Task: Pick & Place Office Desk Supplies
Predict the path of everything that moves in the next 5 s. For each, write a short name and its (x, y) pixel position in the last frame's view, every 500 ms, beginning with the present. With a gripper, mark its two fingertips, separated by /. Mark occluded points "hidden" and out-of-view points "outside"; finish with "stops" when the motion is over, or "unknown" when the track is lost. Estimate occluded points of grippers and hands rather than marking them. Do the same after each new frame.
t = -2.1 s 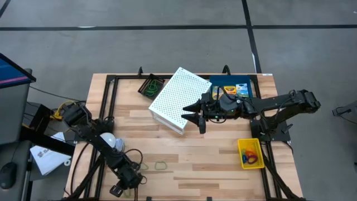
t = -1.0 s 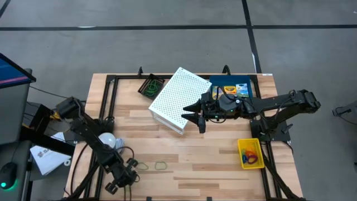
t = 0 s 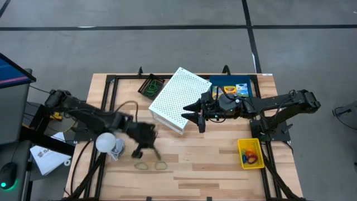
green rubber band: (156, 152) (168, 94) (156, 90) (154, 89) stops
robot's left gripper: (154, 149)/(154, 149) (167, 94)/(167, 94) (159, 81)/(159, 81) (154, 83)/(154, 83) (150, 82)/(153, 83) (148, 85)/(151, 88) (147, 117)/(147, 119) (141, 149)/(141, 151) (141, 161)/(140, 164) (141, 158)/(139, 161) (140, 162)/(138, 166)
robot's right gripper: (182, 115)/(183, 109) (181, 112)/(183, 106) (181, 106)/(184, 101) (181, 108)/(184, 102) (181, 108)/(184, 103) (181, 109)/(184, 104) (181, 110)/(184, 104) (181, 113)/(183, 107) (182, 116)/(184, 110) stops

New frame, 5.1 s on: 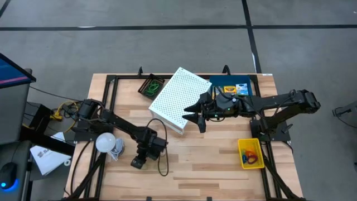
green rubber band: (141, 166) hidden hidden hidden hidden (153, 161) (165, 110) (158, 90) (154, 88) stops
robot's left gripper: (143, 161)/(141, 165) (144, 164)/(142, 168) (145, 166)/(144, 168) (147, 167)/(146, 169) (149, 167)/(149, 167) (155, 161)/(155, 161) (169, 103)/(169, 103) (158, 83)/(158, 83) (154, 83)/(154, 83) (150, 79)/(151, 80) (148, 80)/(151, 83)
robot's right gripper: (183, 117)/(184, 110) (183, 119)/(184, 112) (183, 118)/(184, 112) (183, 118)/(185, 112) (183, 118)/(185, 112) (183, 118)/(185, 112) (210, 129)/(212, 122) (226, 117)/(225, 113) (233, 109)/(232, 105) (227, 112)/(228, 107) (225, 124)/(224, 119)

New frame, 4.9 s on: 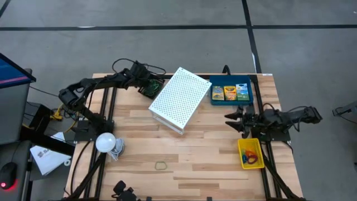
green rubber band: (161, 166) (161, 166) (161, 166) (161, 166) (161, 166) (161, 166) (164, 165) (171, 134) (155, 77) (154, 88) (153, 88)
robot's left gripper: (148, 81)/(151, 83) (144, 78)/(148, 82) (137, 126)/(139, 131) (158, 156)/(158, 161) (161, 159)/(162, 164) (161, 160)/(162, 164) (161, 164)/(161, 164) (181, 142)/(181, 142) (156, 66)/(156, 66) (152, 79)/(152, 79) (155, 82)/(155, 82)
robot's right gripper: (225, 122)/(224, 116) (226, 126)/(225, 120) (225, 123)/(225, 117) (225, 121)/(225, 115) (225, 122)/(225, 116) (225, 122)/(225, 116) (225, 121)/(225, 116) (225, 117)/(225, 111) (227, 106)/(227, 103) (228, 102)/(228, 100) (228, 101)/(228, 99)

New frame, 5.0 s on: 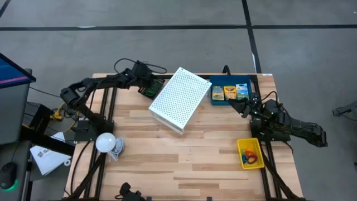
robot's left gripper: (155, 82)/(155, 82) (152, 80)/(154, 81) (151, 76)/(154, 78) (149, 68)/(152, 70) (154, 76)/(156, 79) (157, 82)/(159, 85) (158, 87)/(160, 90) stops
robot's right gripper: (228, 101)/(228, 99) (228, 101)/(228, 100) (228, 100)/(229, 99) (235, 90)/(235, 89) (240, 82)/(244, 77) (238, 92)/(241, 85) (233, 106)/(234, 100) (229, 106)/(230, 100) (228, 105)/(229, 100) (228, 107)/(228, 106) (231, 103)/(231, 103)

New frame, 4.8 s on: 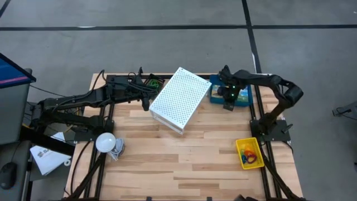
teal tray: (230, 90) (238, 91) (253, 94) (252, 91) (245, 79) (226, 76) (211, 79) (201, 80) (193, 82) (185, 84) (180, 89)
yellow and blue crayon box: (218, 92) (219, 88) hidden hidden hidden hidden hidden hidden hidden (168, 87) (168, 93)
yellow Crayola crayon box: hidden hidden (256, 92) hidden hidden (229, 73) (215, 78) (203, 78) (193, 78) (183, 79) (178, 84)
light blue and green crayon box: (242, 93) (250, 92) (268, 96) (266, 92) (259, 82) (240, 80) (226, 84) (214, 83) (205, 78) (195, 73) (190, 75)
robot's left gripper: (157, 88)/(159, 91) (157, 88)/(159, 91) (158, 89)/(159, 92) (158, 90)/(160, 93) (158, 91)/(160, 94) (153, 94)/(154, 98) (146, 93)/(147, 97) (146, 97)/(147, 100) (145, 98)/(147, 102) (145, 101)/(146, 104) (146, 105)/(147, 108)
robot's right gripper: (228, 105)/(228, 104) (234, 103)/(234, 103) (242, 105)/(242, 104) (245, 100)/(245, 99) (235, 86)/(235, 86) (214, 85)/(214, 85) (198, 88)/(198, 88) (192, 92)/(192, 92) (190, 100)/(190, 100) (192, 103)/(192, 103) (195, 103)/(195, 103)

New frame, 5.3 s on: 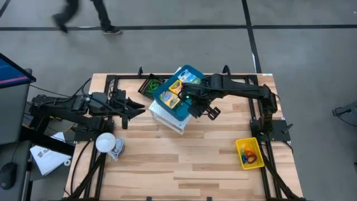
teal tray: (180, 93) (182, 98) (181, 101) (181, 101) (181, 100) (181, 97) (184, 96) stops
yellow and blue crayon box: (170, 99) (171, 104) (171, 108) (170, 109) (170, 108) (170, 104) (172, 103) (174, 102) (174, 102) hidden hidden
yellow Crayola crayon box: (178, 88) (180, 94) (179, 98) (178, 98) (178, 97) (177, 94) (180, 92) (182, 92) hidden (182, 92) (182, 91)
light blue and green crayon box: (189, 79) (189, 85) (188, 88) (187, 88) (186, 87) (184, 84) (188, 83) (191, 82) stops
robot's right gripper: (197, 106)/(197, 106) (197, 110)/(197, 110) (196, 113)/(195, 112) (196, 112)/(195, 110) (198, 110)/(197, 108) (198, 102)/(198, 100) (202, 102)/(201, 100) (186, 105)/(186, 103) (168, 119)/(169, 112) (165, 113)/(168, 105) (168, 114)/(172, 106)

